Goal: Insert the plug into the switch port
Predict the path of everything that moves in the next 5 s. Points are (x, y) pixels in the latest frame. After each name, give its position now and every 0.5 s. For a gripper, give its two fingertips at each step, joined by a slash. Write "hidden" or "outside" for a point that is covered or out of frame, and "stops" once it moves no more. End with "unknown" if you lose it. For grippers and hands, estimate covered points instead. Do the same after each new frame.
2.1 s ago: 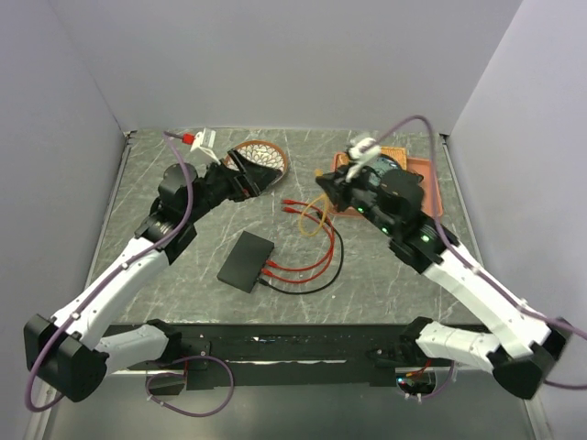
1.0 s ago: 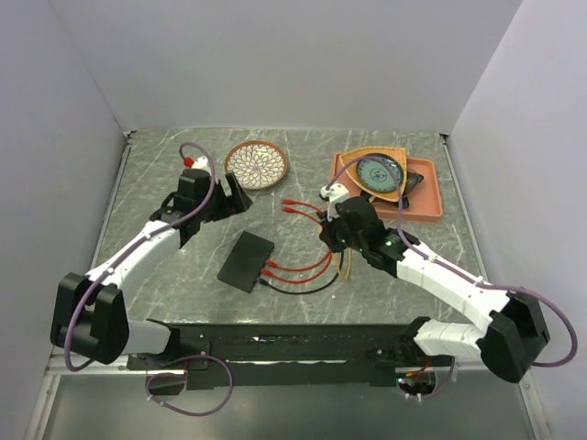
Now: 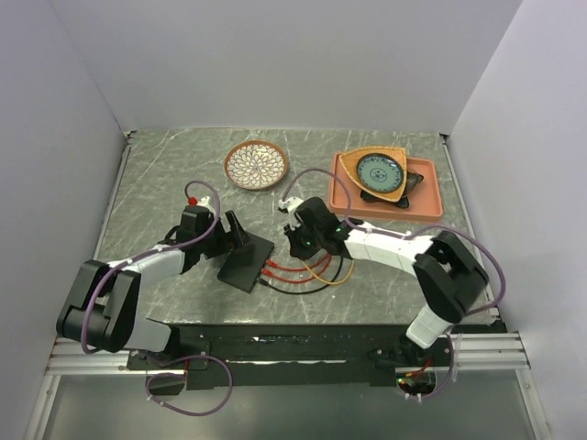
yellow network cable: (327, 256) (321, 251) (320, 251) (320, 251) (317, 251) (314, 251) (312, 251) (311, 250) (311, 249) (310, 250) (307, 253)
robot's left gripper: (227, 248)/(250, 239) (233, 245)/(253, 237) (233, 246)/(250, 238) (230, 247)/(244, 239) (231, 247)/(243, 240) (232, 246)/(244, 240) (234, 246)/(245, 240) (236, 245)/(247, 240) stops
robot's right gripper: (292, 254)/(293, 253) (289, 262)/(290, 261) (289, 262)/(290, 261) (289, 262)/(290, 261) (282, 260)/(283, 260) (280, 257)/(280, 256) (279, 259)/(279, 258) (277, 259)/(278, 258) (278, 260)/(279, 259) (276, 261)/(277, 260) (274, 263)/(274, 262)

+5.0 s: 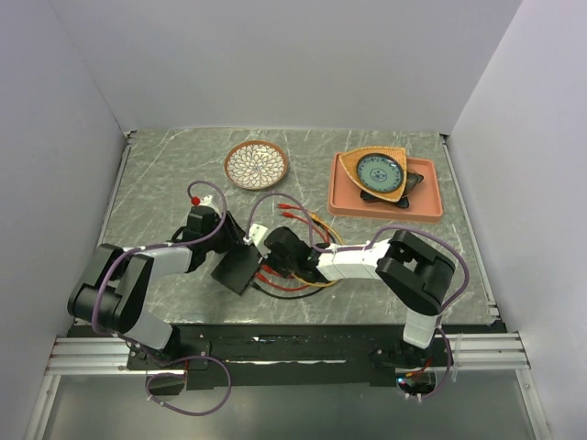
robot's left gripper: (238, 242)/(249, 237) (241, 240)/(251, 236) (244, 237)/(253, 234) (245, 237)/(253, 234) (246, 236)/(253, 233) (245, 235)/(253, 232) (244, 233)/(251, 230) (242, 233)/(249, 230) (235, 241)/(253, 234) (224, 230)/(250, 219) (211, 203)/(238, 193)
robot's right gripper: (274, 263)/(274, 262) (273, 264)/(274, 262) (274, 263)/(274, 262) (273, 263)/(274, 262) (273, 262)/(274, 261) (272, 261)/(273, 260) (271, 259)/(272, 258) (270, 259)/(271, 258) (269, 260)/(271, 257) (260, 235)/(276, 219) (271, 225)/(296, 204)

